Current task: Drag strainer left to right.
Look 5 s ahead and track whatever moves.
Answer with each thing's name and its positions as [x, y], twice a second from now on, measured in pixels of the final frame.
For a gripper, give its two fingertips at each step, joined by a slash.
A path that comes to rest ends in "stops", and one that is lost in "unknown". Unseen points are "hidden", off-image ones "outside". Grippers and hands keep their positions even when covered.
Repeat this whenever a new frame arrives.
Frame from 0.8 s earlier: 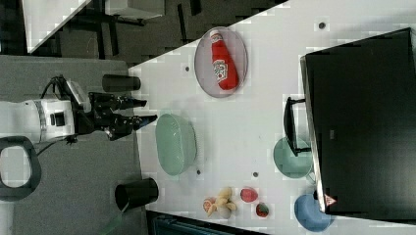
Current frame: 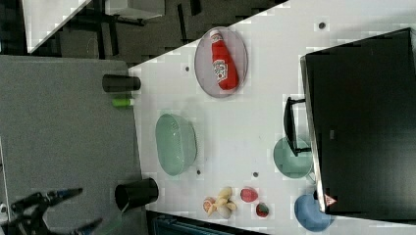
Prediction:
green oval strainer: [176, 144] [176, 144] [176, 144] [176, 144] [177, 145] [179, 146] [183, 146] [193, 144] [203, 142] [215, 140] [229, 138]
black two-finger gripper: [83, 190]/[102, 220] [127, 150]/[140, 169] [144, 147]/[153, 166] [159, 143]/[165, 164] [168, 140]/[174, 163] [177, 136]/[182, 161] [187, 133]/[191, 159] [198, 129]/[202, 157] [209, 125]/[213, 154] [222, 121]/[226, 152] [239, 117]/[242, 149]

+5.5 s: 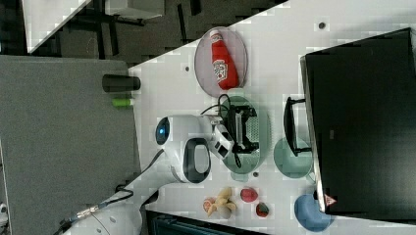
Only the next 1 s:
black two-finger gripper: [256, 113]/[259, 146] [266, 118]/[266, 152] [263, 121]/[268, 151]

